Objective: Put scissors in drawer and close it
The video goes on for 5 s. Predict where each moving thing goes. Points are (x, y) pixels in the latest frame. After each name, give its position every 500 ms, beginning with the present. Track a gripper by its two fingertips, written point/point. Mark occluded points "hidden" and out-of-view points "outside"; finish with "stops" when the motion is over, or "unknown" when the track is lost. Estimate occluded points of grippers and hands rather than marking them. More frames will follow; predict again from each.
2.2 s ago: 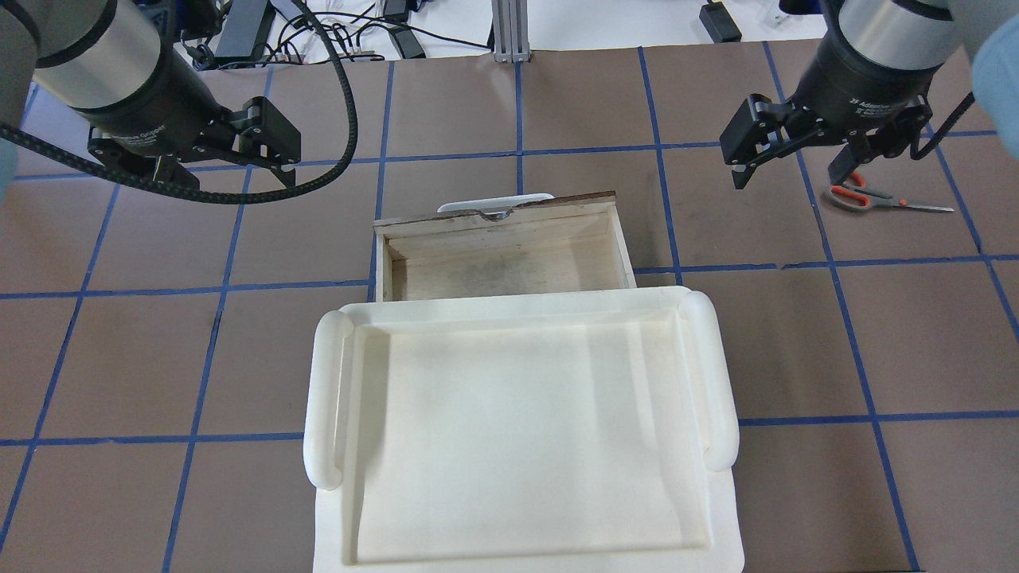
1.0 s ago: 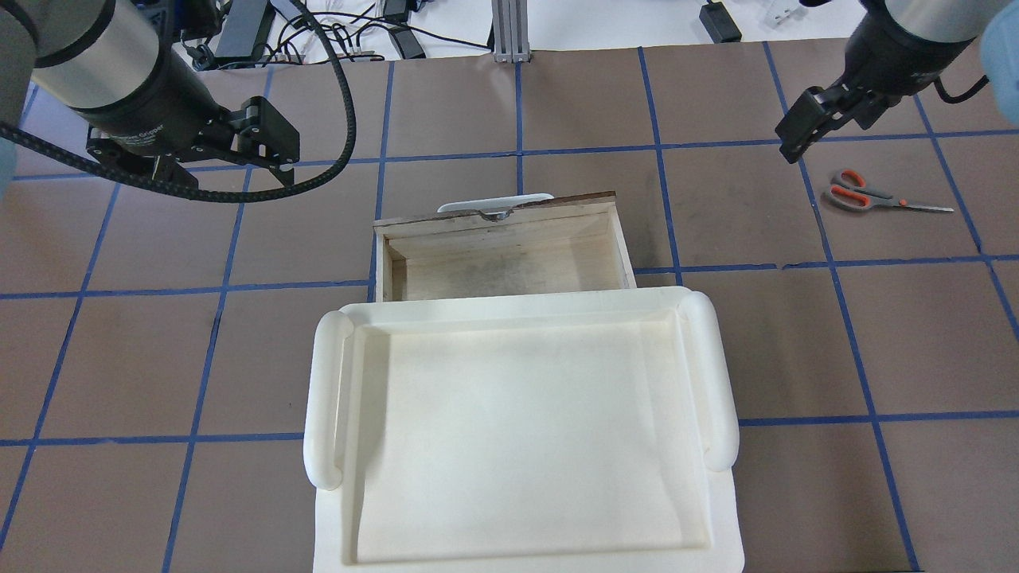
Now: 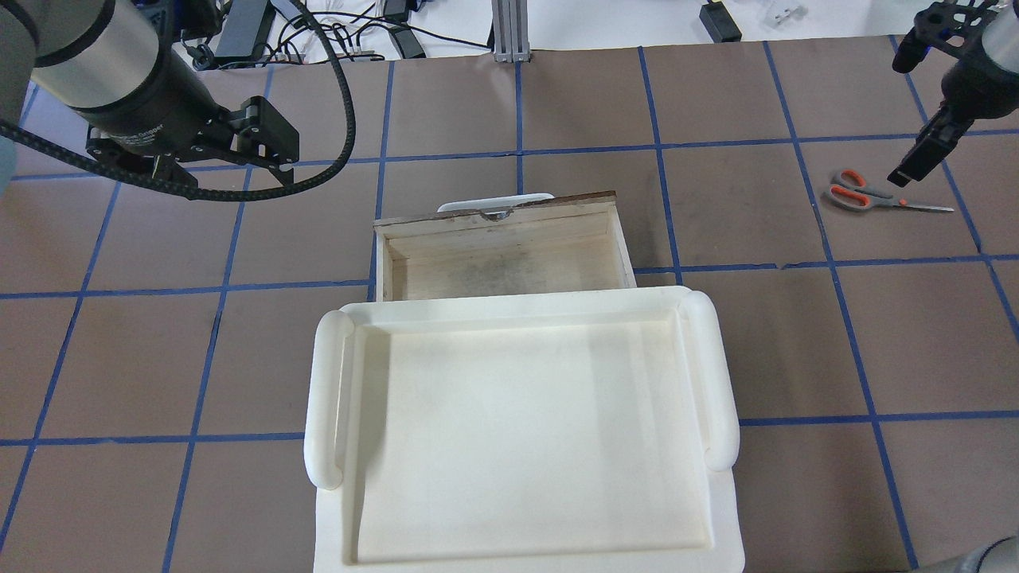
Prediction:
orange and grey scissors: (876, 196) (876, 196) (876, 196) (876, 196) (876, 196) (876, 196) (876, 196) (877, 194) (882, 188) (880, 168) (847, 131)
robot's right gripper: (901, 176)/(933, 131) (905, 183)/(920, 134) (912, 198)/(916, 149) (907, 200)/(907, 154) (902, 201)/(901, 158) (899, 206)/(897, 164) (896, 206)/(895, 172) (895, 204)/(894, 178) (901, 198)/(900, 185) (906, 180)/(906, 166) (872, 137)/(871, 121)

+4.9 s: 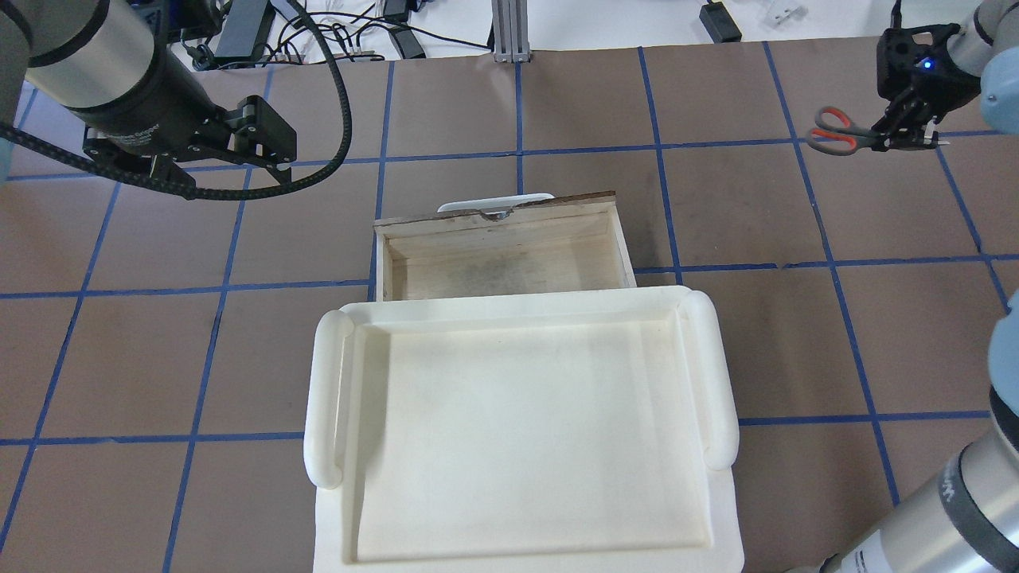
orange and grey scissors: (863, 135) (784, 116) (681, 146) (576, 198) (528, 233) (502, 265) (503, 285) stops
robot's left gripper: (198, 192)/(285, 179) (198, 192)/(285, 179) (198, 192)/(285, 179) (197, 193)/(285, 180) (198, 196)/(285, 183) (198, 197)/(285, 184) (198, 197)/(285, 184) (200, 197)/(287, 184) (225, 193)/(308, 178) (314, 163)/(388, 150) (406, 169)/(473, 155)
robot's right gripper: (885, 145)/(884, 130) (804, 124)/(804, 107) (696, 159)/(696, 142) (594, 209)/(594, 191) (543, 244)/(542, 226) (517, 273)/(515, 256) (514, 286)/(511, 262) (529, 259)/(528, 197) (609, 172)/(654, 121) (700, 120)/(775, 100) (741, 125)/(823, 124)

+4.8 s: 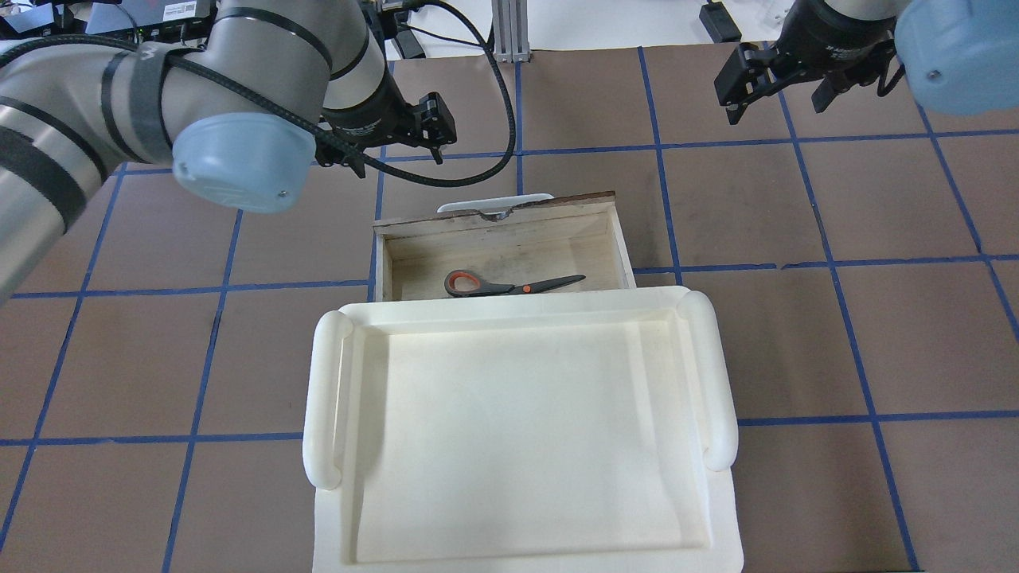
wooden drawer with white handle: (503, 267) (503, 267) (503, 267) (503, 267) (503, 267) (503, 267) (504, 269) (506, 273) (508, 276) (508, 283) (510, 300)
robot's left gripper: (367, 169)/(438, 155) (441, 168)/(505, 156) (464, 168)/(524, 157) (461, 167)/(518, 156) (448, 194)/(504, 185) (451, 205)/(506, 197) (462, 221)/(516, 213) (468, 232)/(522, 224) (468, 238)/(523, 229) (470, 233)/(527, 223) (481, 235)/(540, 225)
robot's right gripper: (736, 116)/(815, 105) (731, 146)/(812, 146) (722, 162)/(803, 158) (720, 163)/(802, 158) (718, 162)/(800, 158) (721, 159)/(804, 155) (725, 164)/(809, 160) stops

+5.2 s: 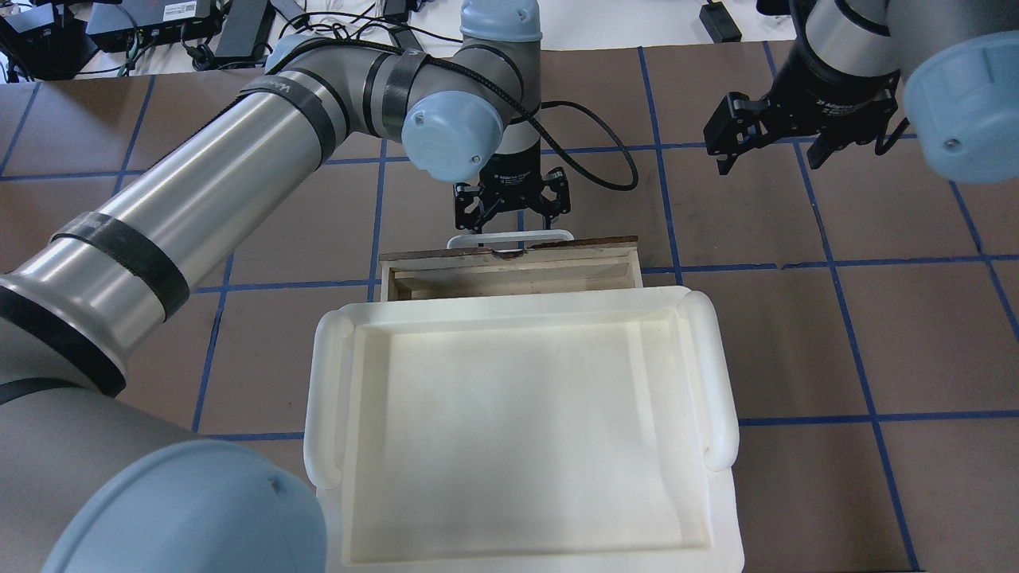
wooden drawer with white handle: (511, 307) (512, 340) hidden hidden hidden hidden hidden hidden hidden hidden hidden
robot's left gripper: (484, 241)/(544, 231) (481, 269)/(544, 260) (473, 301)/(539, 294) (469, 304)/(536, 298) (437, 258)/(511, 252) (378, 237)/(467, 237) (341, 245)/(440, 246) (255, 207)/(354, 210) (203, 143)/(297, 139) (216, 151)/(306, 143) (206, 153)/(298, 147)

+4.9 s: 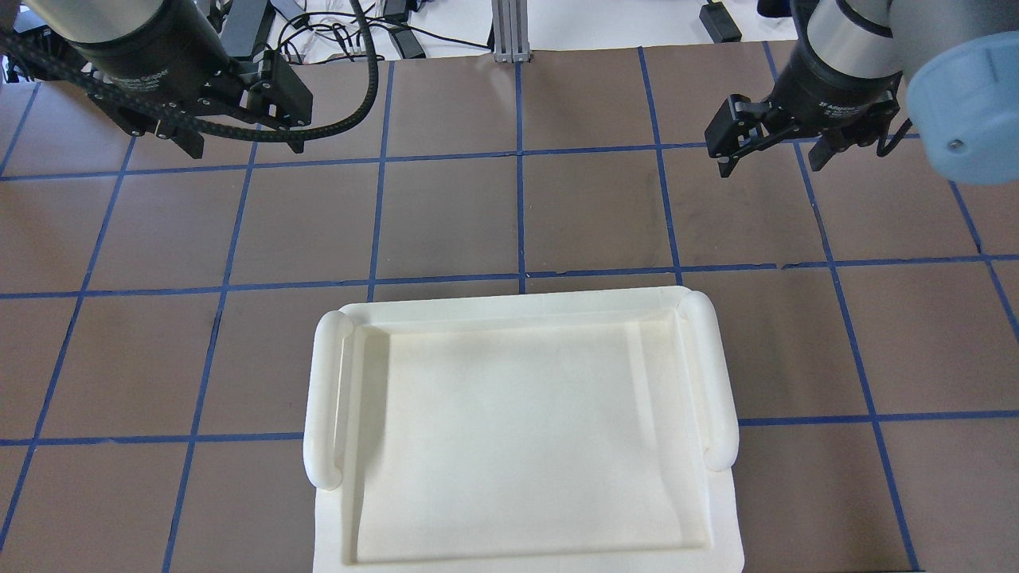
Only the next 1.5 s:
robot's left gripper: (205, 152)/(297, 145) (219, 164)/(307, 157) (191, 167)/(277, 157) (186, 167)/(272, 156)

